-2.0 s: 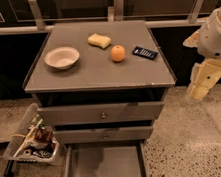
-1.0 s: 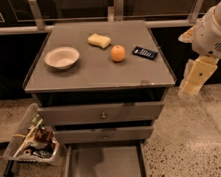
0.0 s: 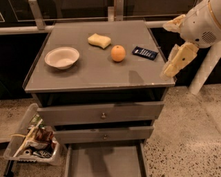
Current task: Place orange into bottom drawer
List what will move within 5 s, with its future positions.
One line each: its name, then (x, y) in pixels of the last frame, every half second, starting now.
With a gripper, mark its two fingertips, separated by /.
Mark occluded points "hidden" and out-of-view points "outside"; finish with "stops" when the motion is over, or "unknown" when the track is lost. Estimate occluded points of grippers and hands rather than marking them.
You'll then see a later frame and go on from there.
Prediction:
robot gripper: (164, 77)/(164, 26) (164, 78)/(164, 26) (154, 77)/(158, 27) (143, 74)/(152, 29) (140, 73)/(150, 31) (137, 71)/(148, 33) (133, 70)/(147, 34) (126, 64)/(138, 31) (118, 58)/(130, 29) (115, 60)/(125, 30) (114, 64)/(125, 35)

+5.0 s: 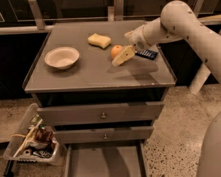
orange: (118, 53) (118, 53) (118, 53) (118, 54) (118, 54) (119, 55) (122, 60) (131, 64) (138, 75) (142, 86) (140, 97)
robot gripper: (114, 64)/(125, 35) (114, 63)/(123, 39) (113, 58)/(118, 45) (113, 57)/(118, 46) (113, 57)/(118, 46) (115, 59)/(119, 47) (118, 65)/(122, 51) (126, 70)/(131, 54) (133, 81)/(139, 64) (136, 94)/(143, 75) (135, 104)/(142, 87)

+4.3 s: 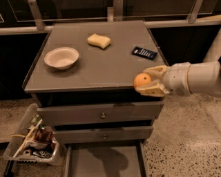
orange: (143, 83) (141, 94) (139, 105) (137, 116) (133, 129) (131, 137) (131, 140) (127, 144) (125, 148) (123, 152) (123, 153)
robot gripper: (137, 90)/(144, 72) (135, 101)/(142, 83) (133, 112)/(141, 94) (131, 123)/(138, 106) (127, 134)/(134, 119) (127, 143)/(133, 128) (127, 146)/(132, 131) (124, 150)/(129, 136) (122, 153)/(127, 141) (120, 157)/(125, 145) (119, 158)/(125, 147)

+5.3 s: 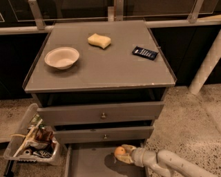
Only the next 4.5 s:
orange: (120, 152) (117, 152) (116, 152) (115, 152) (116, 153) (116, 154) (115, 155) (115, 155) (115, 156) (114, 157)
robot gripper: (117, 157)/(122, 146) (114, 156)/(119, 146) (113, 156)/(117, 146) (112, 157)/(117, 147) (113, 158)/(118, 148) (113, 159)/(118, 149) (113, 160)/(117, 149) (113, 160)/(117, 150) stops

